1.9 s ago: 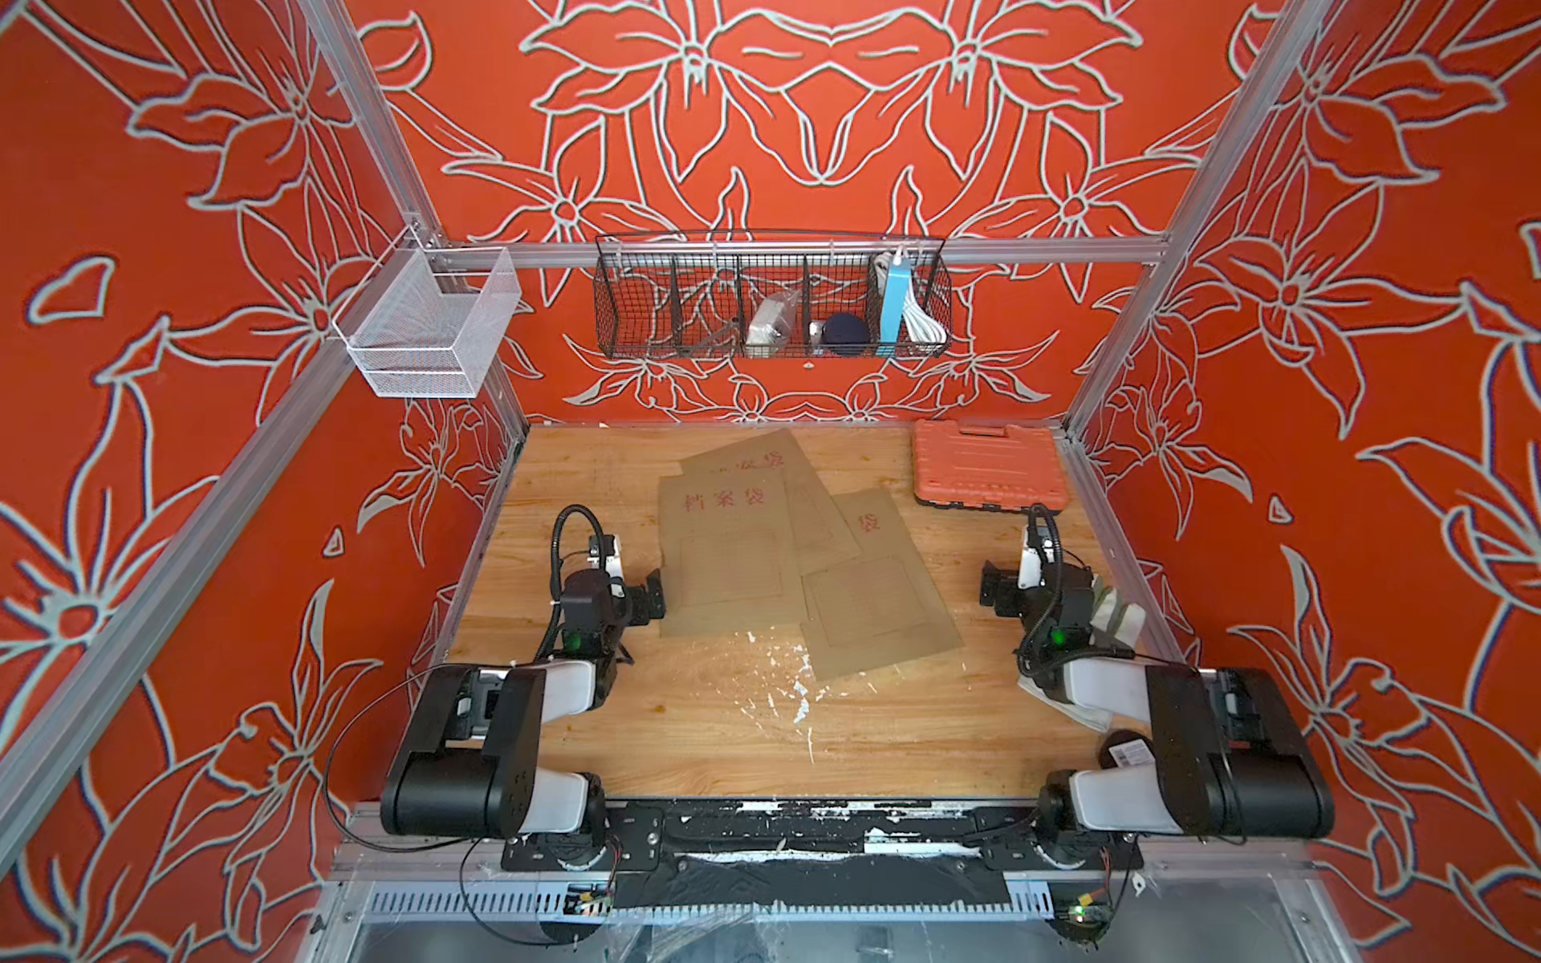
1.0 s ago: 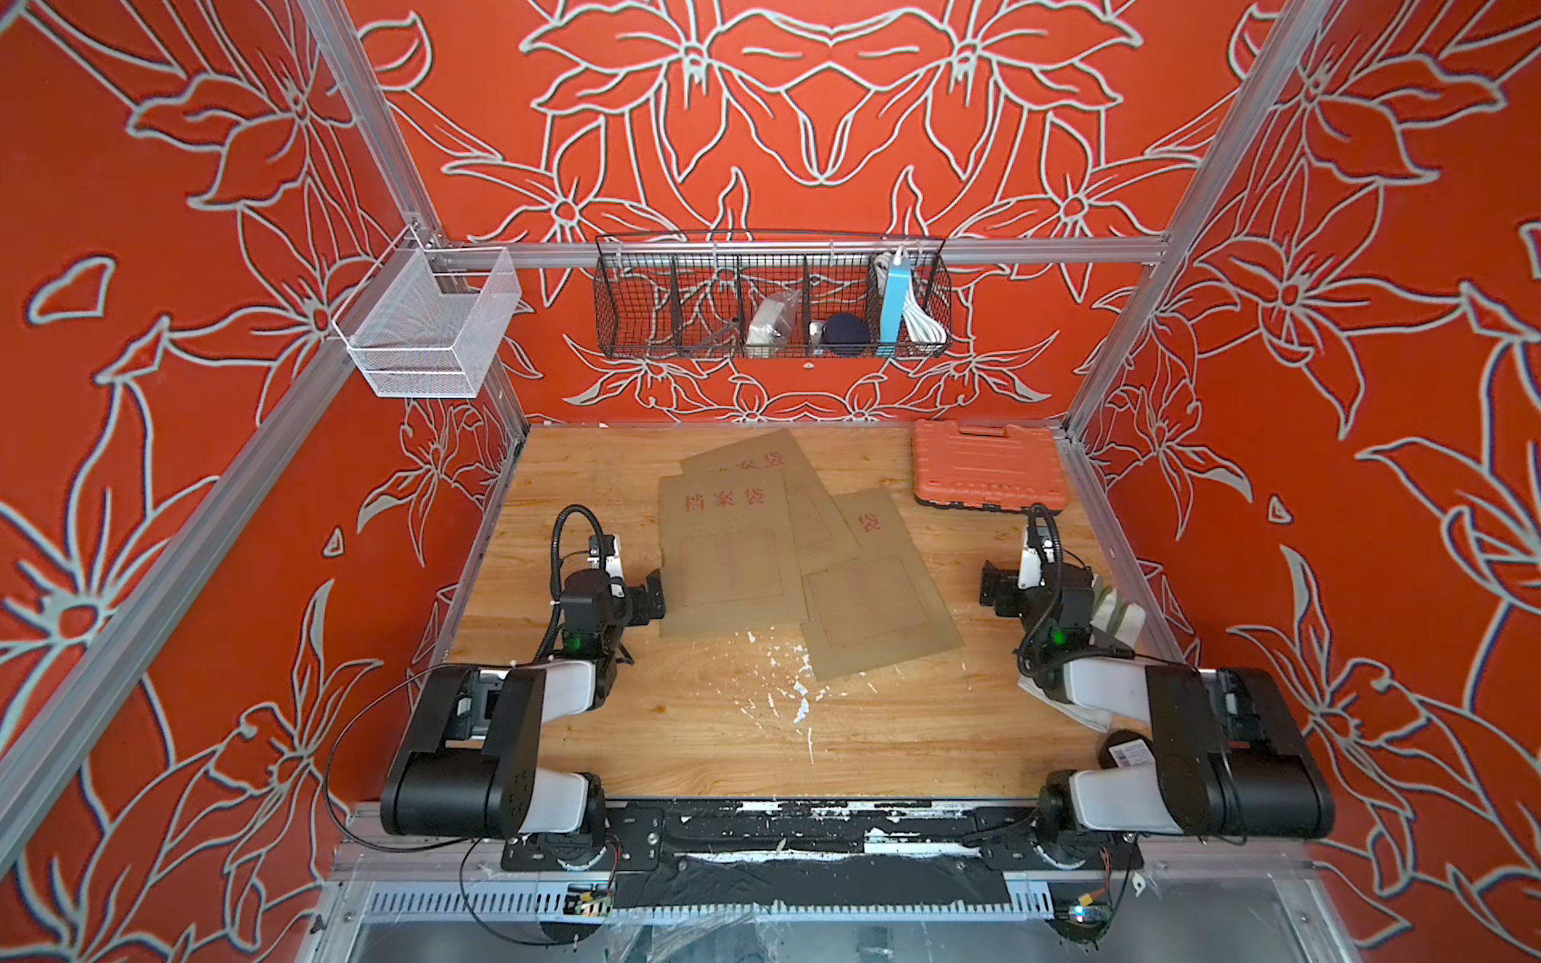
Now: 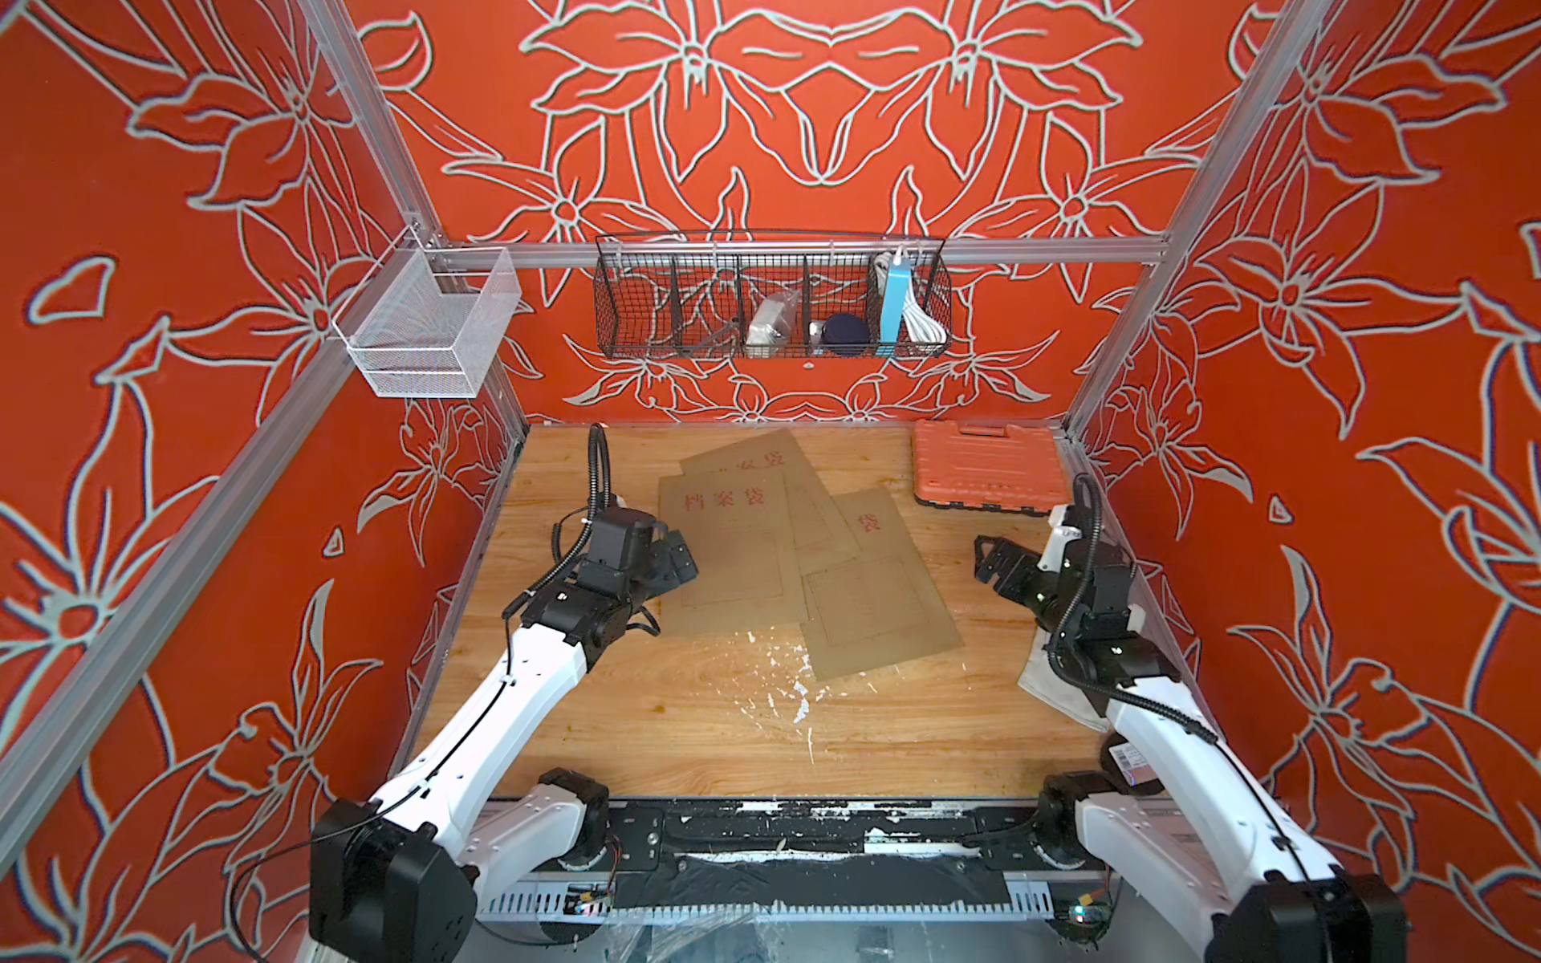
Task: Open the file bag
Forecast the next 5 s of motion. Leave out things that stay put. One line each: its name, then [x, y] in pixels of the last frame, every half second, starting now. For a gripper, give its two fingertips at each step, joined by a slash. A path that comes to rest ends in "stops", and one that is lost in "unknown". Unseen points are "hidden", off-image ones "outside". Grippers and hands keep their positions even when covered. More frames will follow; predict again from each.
robot's left gripper: [625, 571]/[683, 547] [690, 585]/[736, 564] [675, 564]/[708, 542] [679, 558]/[708, 539] [675, 567]/[704, 550] stops
robot's right gripper: [978, 539]/[1028, 561] [868, 554]/[910, 562] [809, 527]/[833, 536] [787, 520]/[806, 531] [778, 533]/[797, 543] [774, 528]/[792, 540] [776, 531]/[791, 544] [783, 557]/[797, 569] [803, 573]/[825, 583] [793, 573]/[814, 583] [787, 564]/[807, 576]

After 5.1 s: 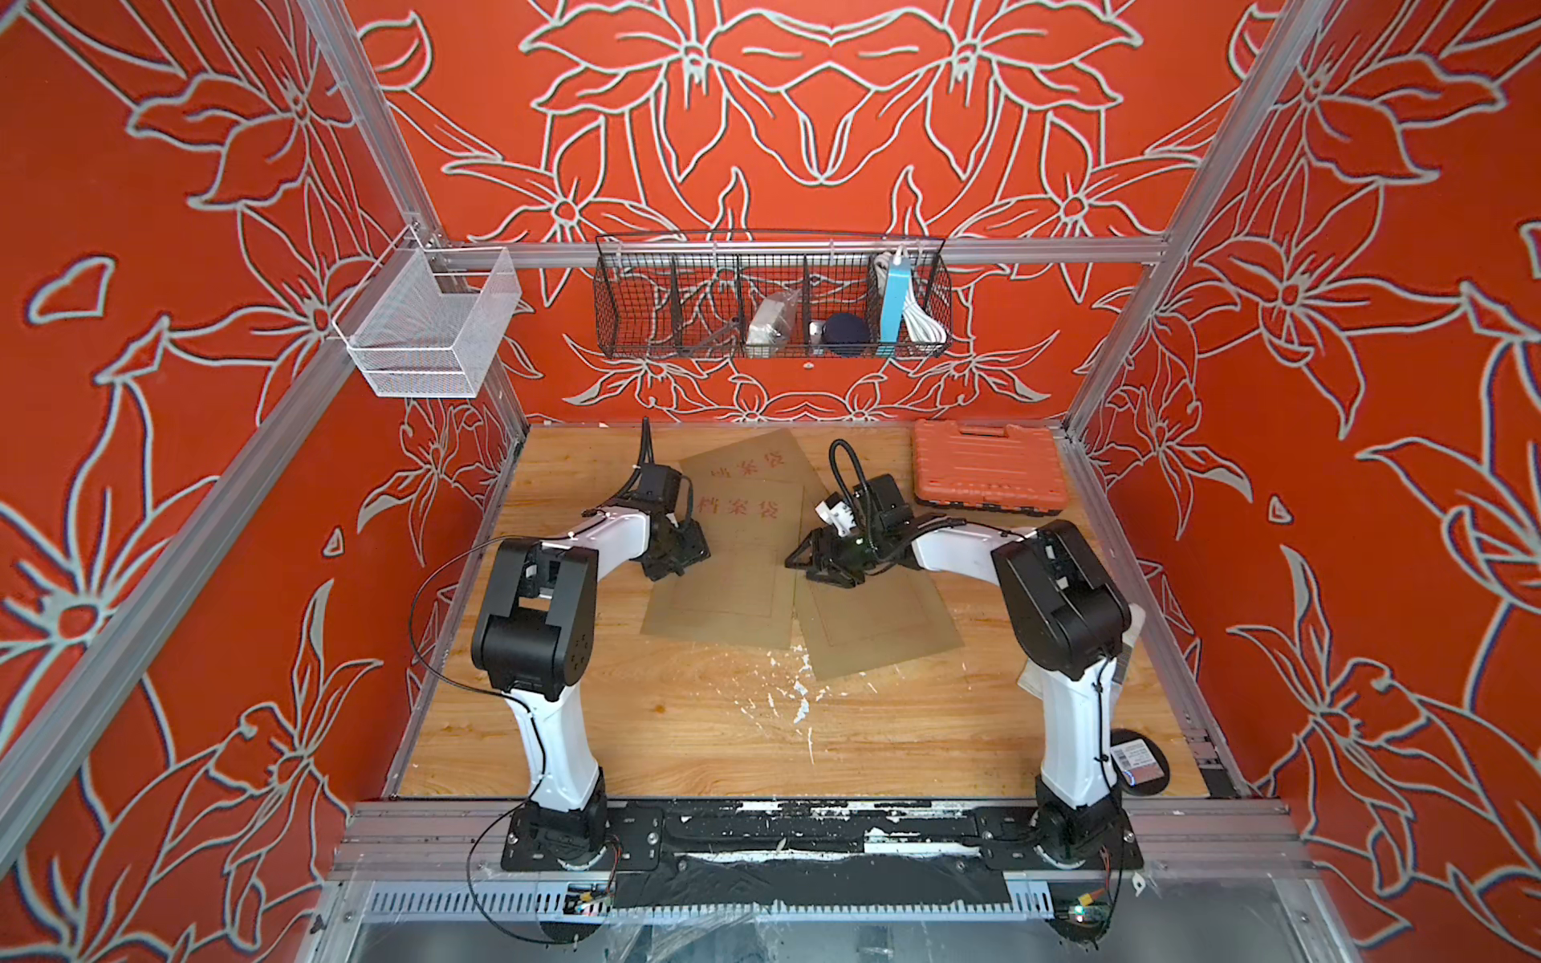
brown paper file bag: [727, 559] [728, 558] [733, 555] [748, 552] [763, 549] [816, 554] [870, 559] [896, 559] [904, 587] [853, 539] [827, 490]
robot's left gripper: [675, 568]/[706, 554] [677, 568]/[708, 555] [678, 569]/[710, 556] [678, 569]/[710, 556] [679, 564]/[722, 552] [734, 590]/[795, 620] [820, 618]/[870, 681] [851, 613]/[881, 650] [870, 621]/[872, 623] [813, 595]/[814, 596] [777, 556]/[779, 557]
robot's right gripper: [786, 563]/[806, 576] [781, 557]/[800, 573] [776, 549]/[792, 567] [786, 565]/[787, 565] [811, 551]/[812, 552] [883, 545]/[884, 546] [918, 552]/[920, 554] [923, 554]/[924, 555] [926, 555]/[930, 560] [1000, 512]/[1041, 541] [974, 535]/[1037, 549]

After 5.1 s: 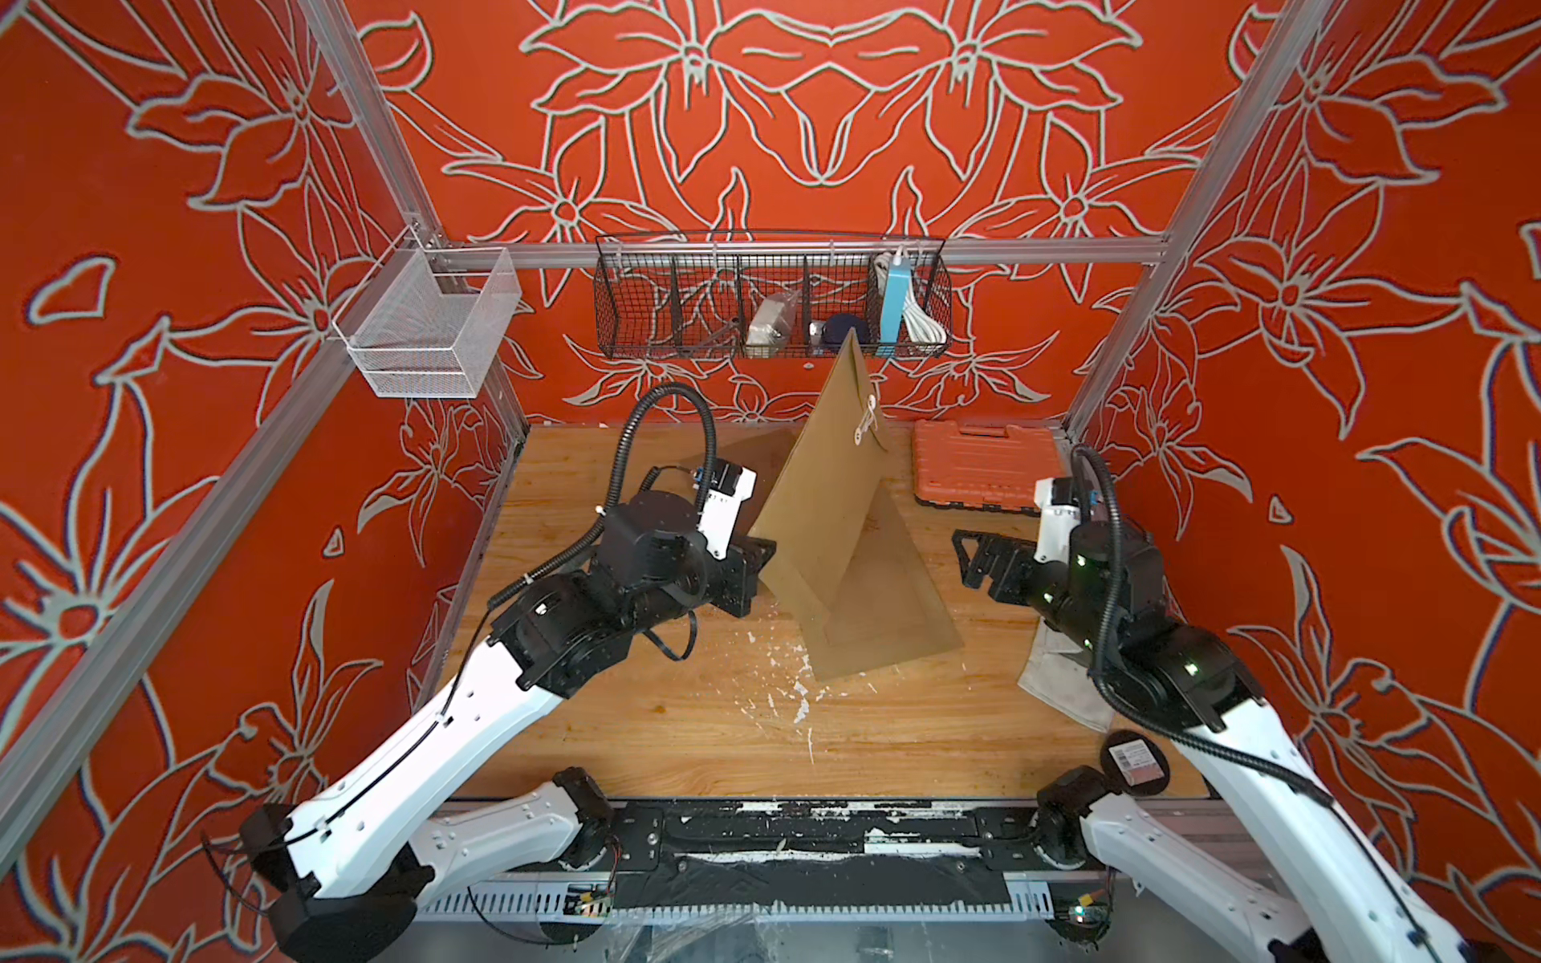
brown paper file bag: [824, 481] [824, 438] [852, 431] [857, 424] [866, 419] [896, 449] [927, 479] [884, 496] [875, 506] [862, 518] [853, 518]
robot's left gripper: [772, 546]/[774, 547] [771, 513]/[773, 514] [784, 513]/[786, 514] [786, 510]/[787, 511] [759, 494]/[760, 495] [673, 465]/[734, 466] [697, 488]/[745, 491] [715, 474]/[754, 500] [735, 470]/[764, 505] [751, 464]/[760, 488] [755, 475]/[758, 483]
robot's right gripper: [958, 533]/[1017, 544] [928, 467]/[946, 490] [926, 427]/[924, 450] [938, 401]/[921, 419] [947, 407]/[945, 410] [963, 438]/[964, 438] [972, 475]/[973, 474] [970, 474]/[970, 473] [970, 487]/[970, 485] [961, 492]/[960, 490] [952, 475]/[952, 474]

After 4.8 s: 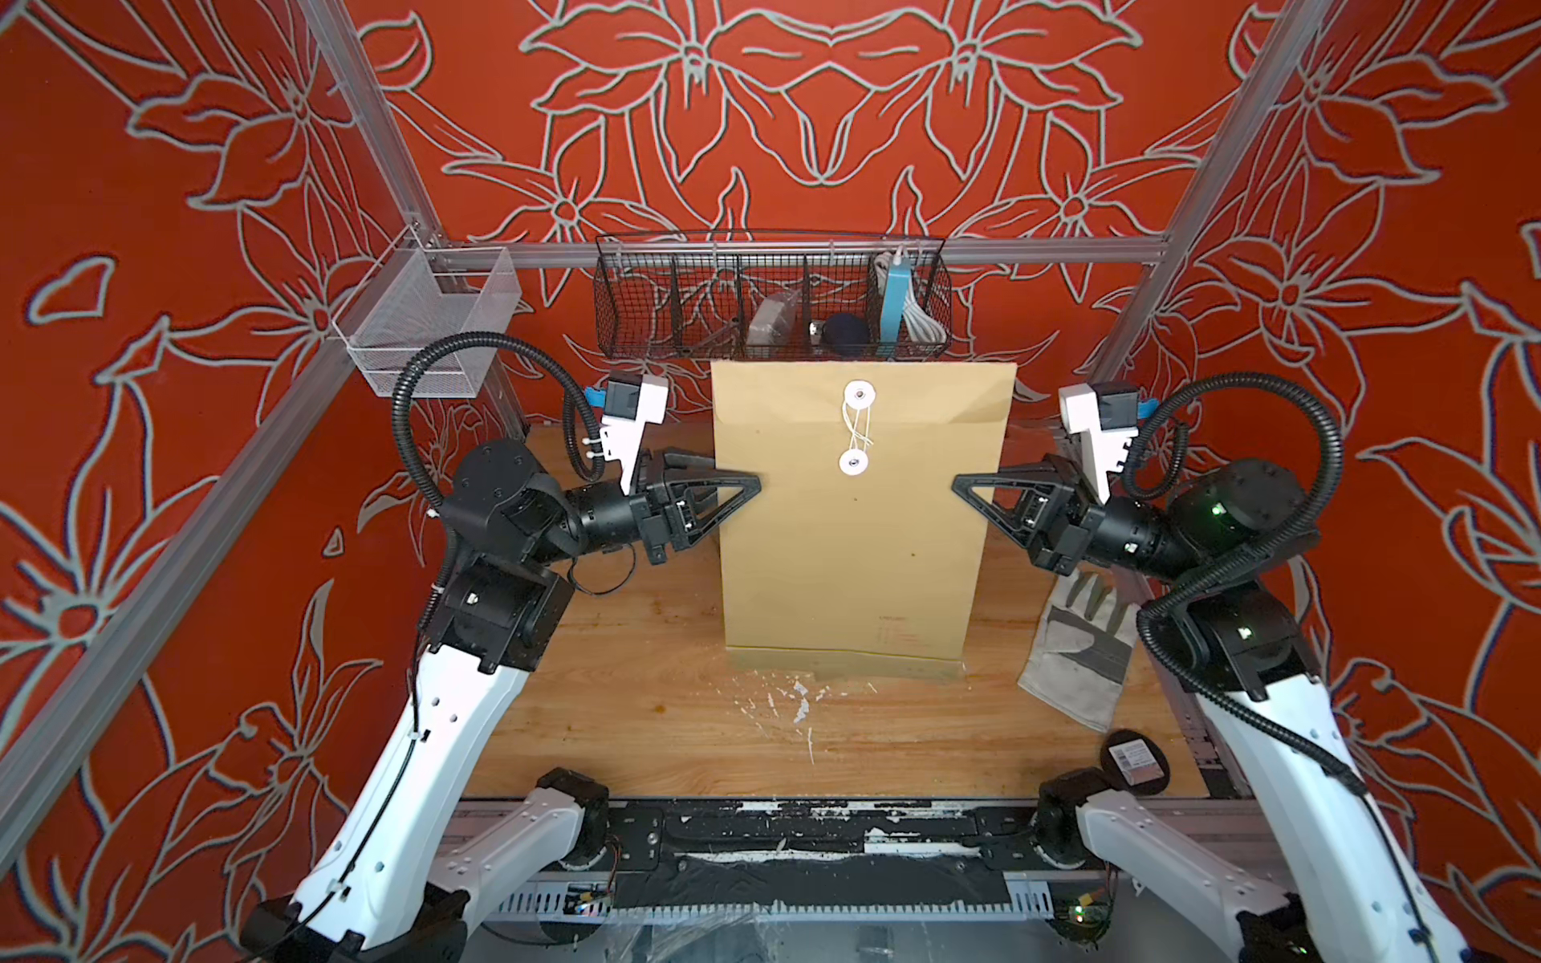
brown paper file bag: [855, 518] [840, 516] [796, 508] [773, 526] [768, 534] [766, 530] [766, 530] [766, 530] [769, 533] [774, 543] [786, 560]
robot's left gripper: [754, 471]/[758, 483] [757, 480]/[757, 483] [745, 483]/[746, 485] [772, 511]/[773, 512] [790, 500]/[792, 503] [786, 494]/[788, 496] [787, 494]/[788, 496] [787, 494]/[788, 496] [786, 495]/[788, 497] [788, 500]/[790, 503] [787, 522]/[789, 524]
robot's right gripper: [955, 479]/[955, 478] [947, 476]/[947, 475] [948, 481]/[963, 467] [932, 492]/[950, 480] [908, 499]/[918, 491] [866, 492]/[872, 487] [841, 485]/[845, 478] [838, 476]/[839, 474] [843, 485]/[844, 485] [855, 492]/[856, 491] [869, 502]/[869, 501]

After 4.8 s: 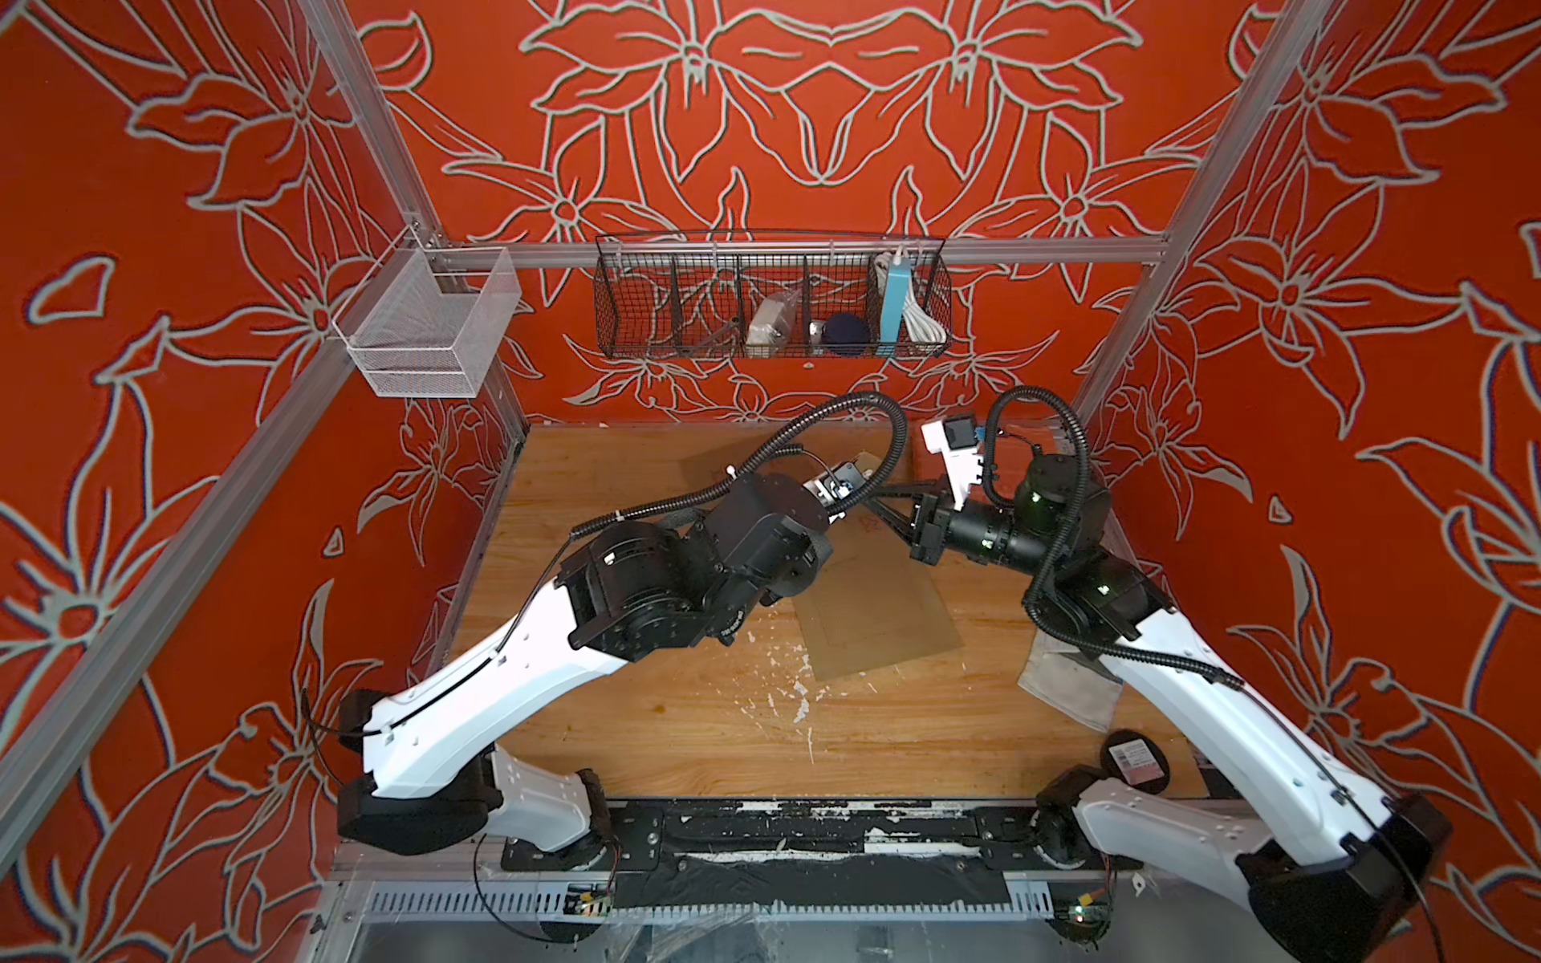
brown paper file bag: [778, 551] [798, 574] [819, 596] [834, 609] [843, 609] [832, 597] [826, 588] [825, 584] [824, 583] [818, 581] [809, 578]
robot's left gripper: [787, 510]/[789, 512] [796, 544]/[798, 546] [817, 568]/[818, 570] [829, 576]/[830, 577] [819, 569]/[821, 570] [810, 564]/[812, 566] [808, 556]/[809, 557] [806, 554]/[808, 555] [805, 553]/[806, 554] stops
robot's right gripper: [860, 495]/[861, 495] [888, 509]/[889, 508] [915, 527]/[916, 526] [934, 521]/[935, 520] [941, 521]/[942, 520] [927, 528]/[928, 527] [894, 537]/[896, 536] [872, 537]/[872, 537] [856, 554]/[856, 553] [842, 556]/[842, 555] [857, 519]/[858, 518]

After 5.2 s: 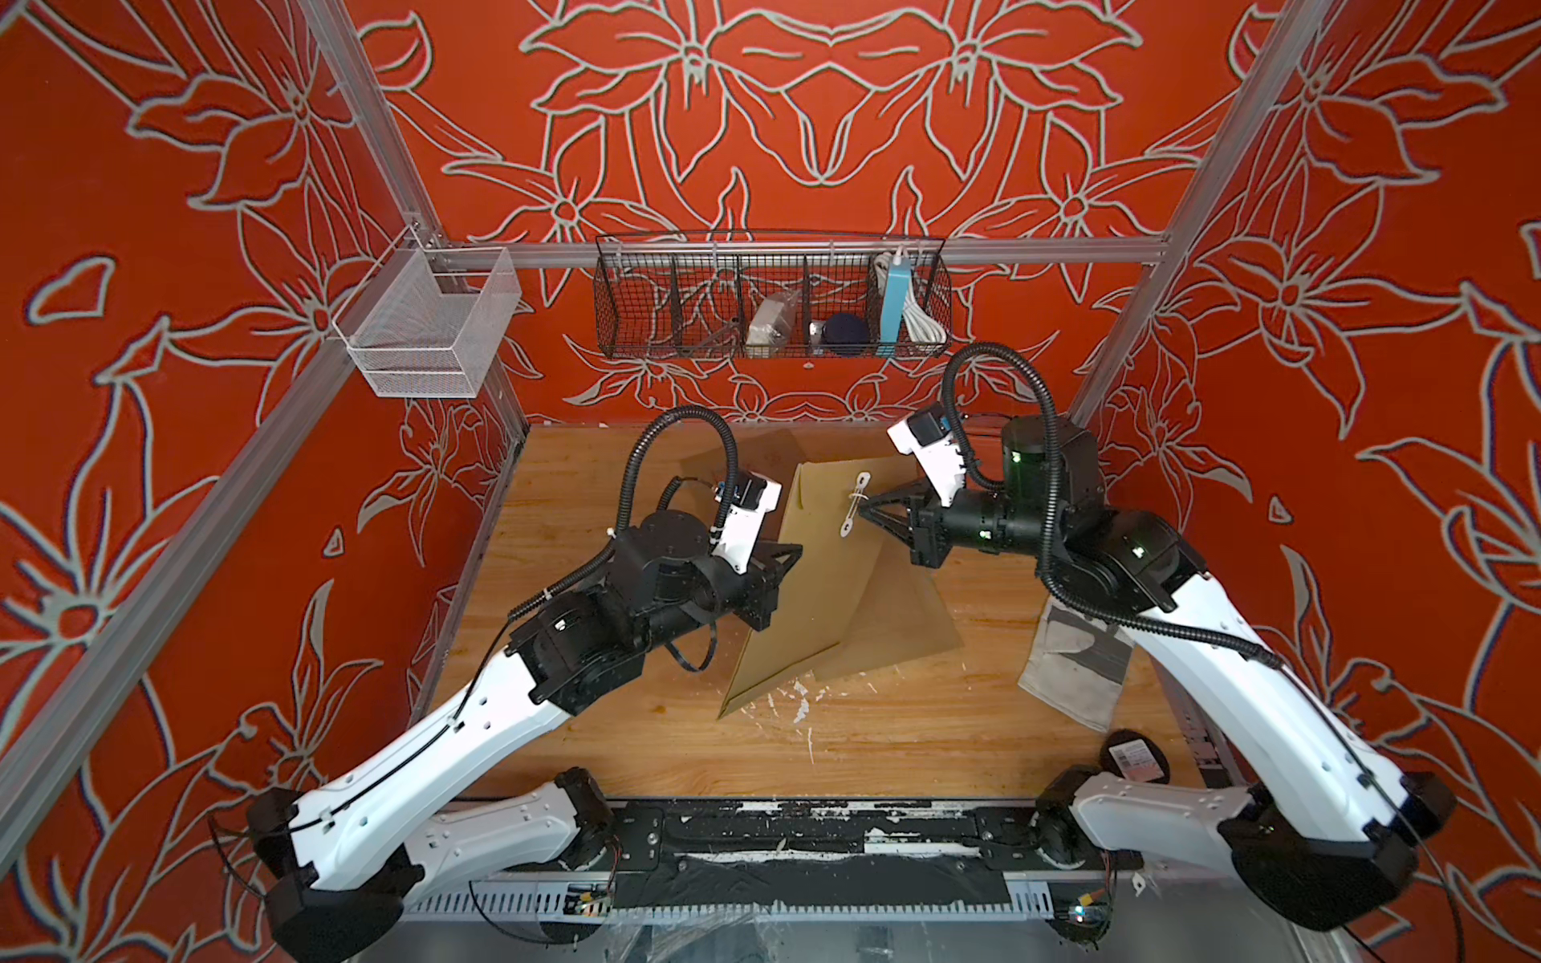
robot's right gripper: [859, 508]/[859, 507] [857, 480]/[857, 478] [880, 471]/[881, 470] [910, 473]/[911, 472] [922, 480]/[923, 479] [935, 480]/[937, 479] [943, 481]/[945, 480] [944, 490]/[945, 490] [916, 511]/[918, 510] [884, 514]/[885, 513] [873, 537]/[874, 536]

